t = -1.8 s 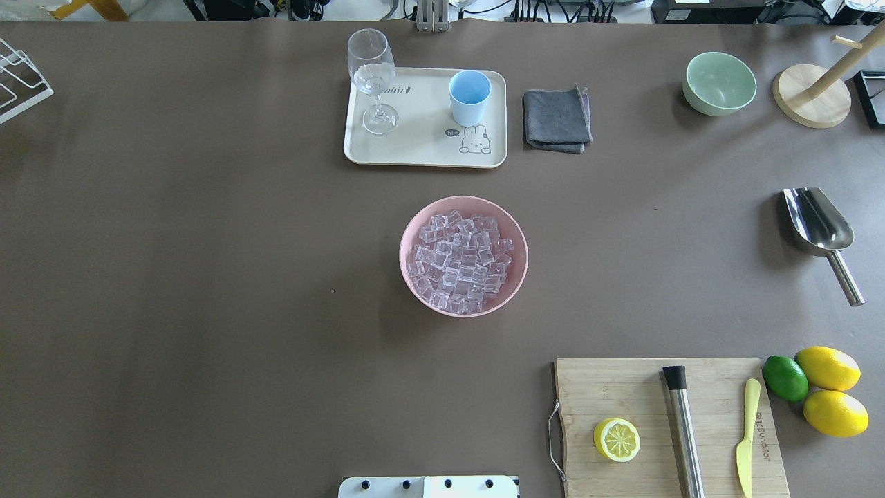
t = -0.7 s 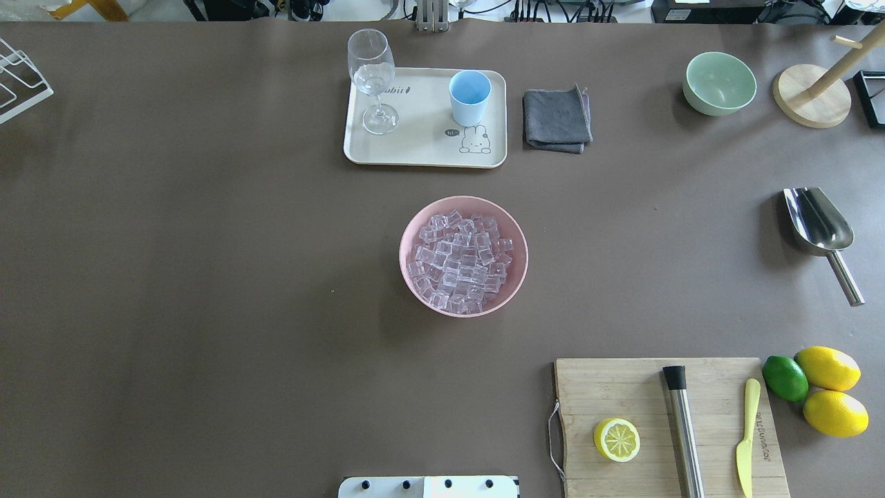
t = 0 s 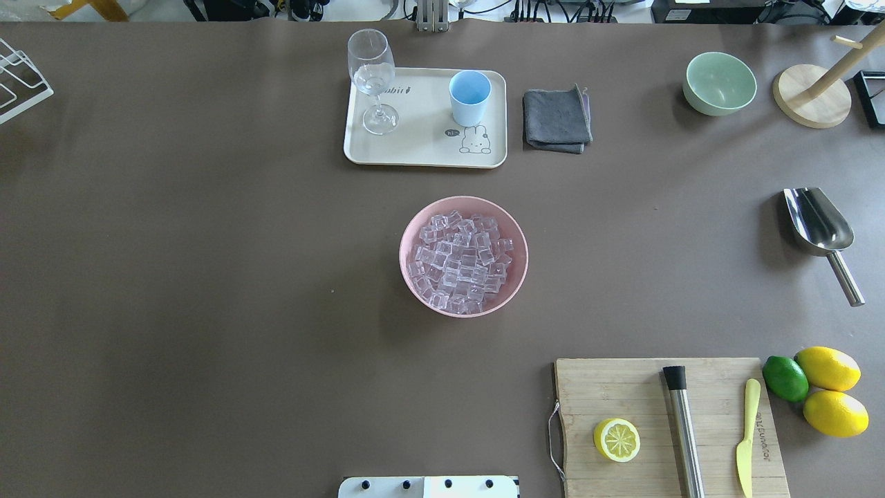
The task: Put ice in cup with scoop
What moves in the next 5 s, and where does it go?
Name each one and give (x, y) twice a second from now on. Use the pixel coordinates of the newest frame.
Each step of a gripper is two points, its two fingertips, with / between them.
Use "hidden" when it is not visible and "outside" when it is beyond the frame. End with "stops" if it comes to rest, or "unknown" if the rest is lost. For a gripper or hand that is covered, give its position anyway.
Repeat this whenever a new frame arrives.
metal scoop: (823, 234) (823, 234) (823, 234) (823, 234) (823, 234) (823, 234) (823, 233) (823, 233) (819, 227) (824, 197) (821, 163)
robot's left gripper: outside (35, 195)/(69, 213) (180, 218)/(202, 247) (240, 235)/(255, 272) (273, 234)/(284, 276) (330, 239)/(335, 286) (353, 234)/(351, 282) (375, 232)/(372, 279) (395, 248)/(397, 296) stops
robot's right gripper: outside outside (878, 233)/outside (850, 266)/outside (844, 280)/outside (830, 280)/(873, 267) (822, 285)/(864, 273) (826, 287)/(848, 282) (829, 282)/(839, 279) (837, 257)/(848, 253) (835, 222)/(846, 218)

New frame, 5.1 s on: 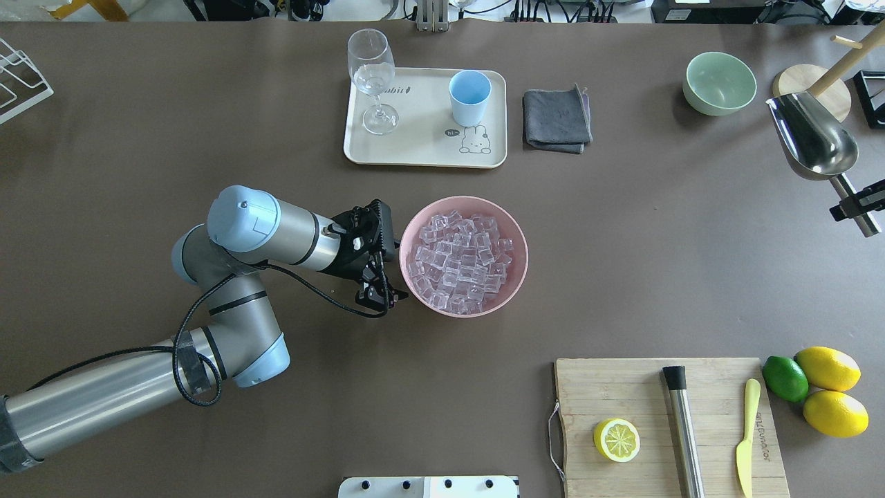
metal scoop: (820, 154) (783, 140) (701, 153) (637, 166) (585, 165) (556, 202) (554, 213) (550, 224) (528, 235) (514, 244) (508, 249)
robot's left gripper: (398, 250)/(402, 296) (400, 245)/(405, 292) (393, 243)/(396, 292) (387, 244)/(389, 294) (380, 246)/(382, 295) (379, 244)/(382, 293) (380, 243)/(384, 291) (387, 239)/(392, 287) (396, 238)/(401, 286) stops
robot's right gripper: (832, 216)/(843, 212) (815, 200)/(823, 193) (748, 190)/(754, 179) (705, 189)/(707, 175) (657, 171)/(656, 158) (627, 197)/(624, 184) (616, 215)/(612, 203) (616, 214)/(613, 202) (593, 217)/(590, 205) (580, 233)/(577, 222) (571, 245)/(569, 233)

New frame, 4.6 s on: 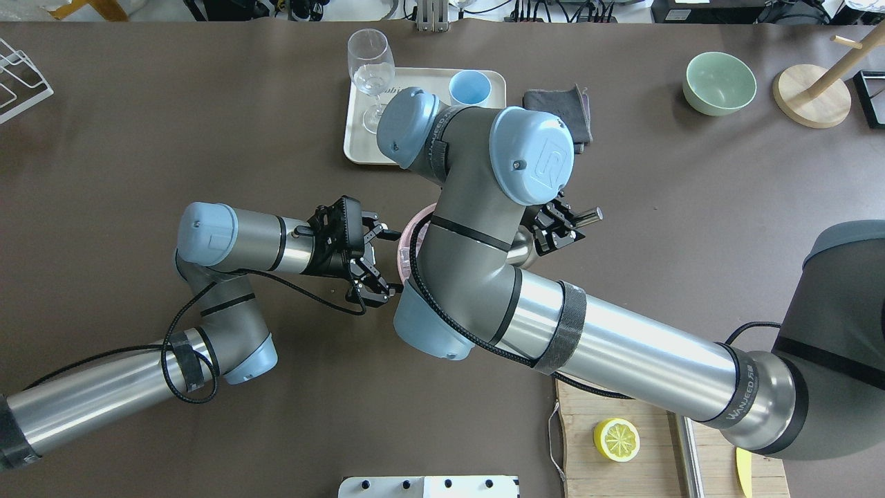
metal scoop: (513, 246) (506, 249) (499, 251) (486, 248) (491, 241) (494, 231) (497, 220) (507, 200) (546, 145) (578, 99) (579, 68)
few clear ice cubes: hidden hidden (441, 250) (444, 241) (451, 229) (459, 221) (471, 216) (491, 203) (535, 148) (567, 100) hidden
robot's left gripper: (399, 241)/(404, 288) (399, 242)/(405, 289) (400, 244)/(405, 291) (400, 245)/(406, 293) (401, 247)/(407, 294) (401, 249)/(407, 296) (400, 249)/(407, 296) (400, 249)/(406, 296) (399, 249)/(406, 296) (390, 245)/(397, 291) (341, 228)/(355, 272)
robot's right gripper: (577, 237)/(575, 225) (571, 246)/(569, 234) (570, 248)/(569, 236) (563, 247)/(563, 235) (573, 252)/(573, 240) (560, 248)/(562, 236) (557, 248)/(559, 236) (563, 236)/(567, 224) (622, 186)/(628, 175) (637, 156)/(646, 150) (602, 117)/(612, 111)

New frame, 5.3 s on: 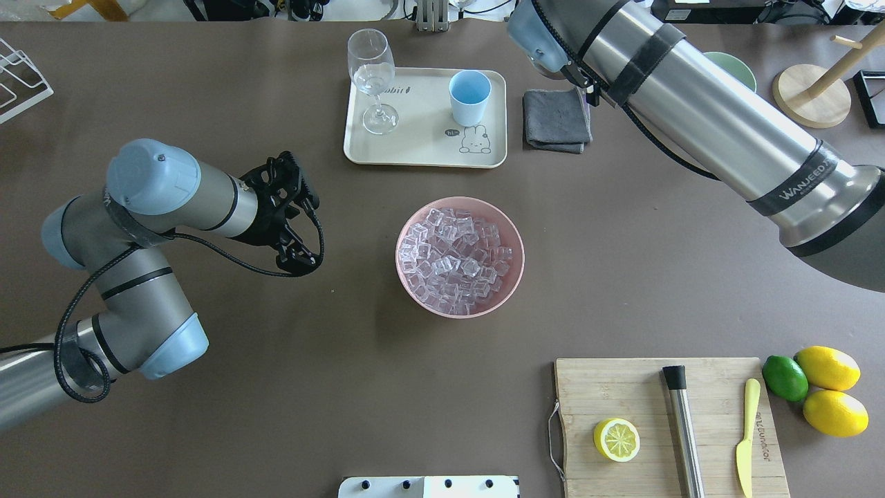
metal scoop: (566, 58) (545, 73) (532, 81) (525, 85) (522, 90) (520, 89) (542, 67) (622, 71) (729, 121) (787, 158) (788, 196)
few clear ice cubes: hidden (514, 73) (507, 77) (494, 81) (478, 89) (469, 93) stops
robot's left gripper: (297, 218)/(316, 261) (200, 177)/(232, 216) (60, 167)/(105, 197) outside outside outside outside stops
robot's right gripper: (592, 106)/(602, 100) (567, 113)/(578, 107) (563, 121)/(573, 115) (560, 119)/(570, 113) (558, 129)/(568, 123) (556, 125)/(565, 119) (577, 102)/(587, 96) (644, 115)/(656, 110) (759, 191)/(772, 187) (797, 219)/(810, 216) (789, 262)/(801, 262)

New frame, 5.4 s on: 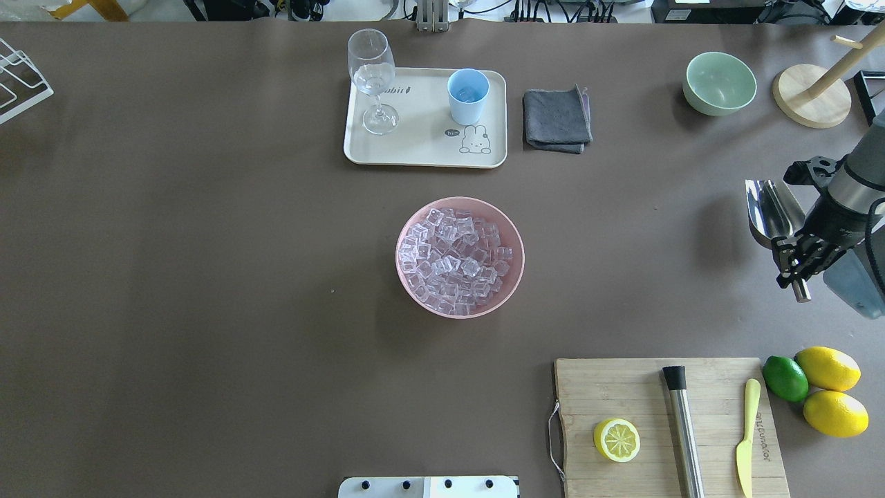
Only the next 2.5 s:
robot's right gripper: (777, 285)/(789, 285) (771, 287)/(792, 287) (768, 255)/(818, 256) (870, 161)/outside outside outside

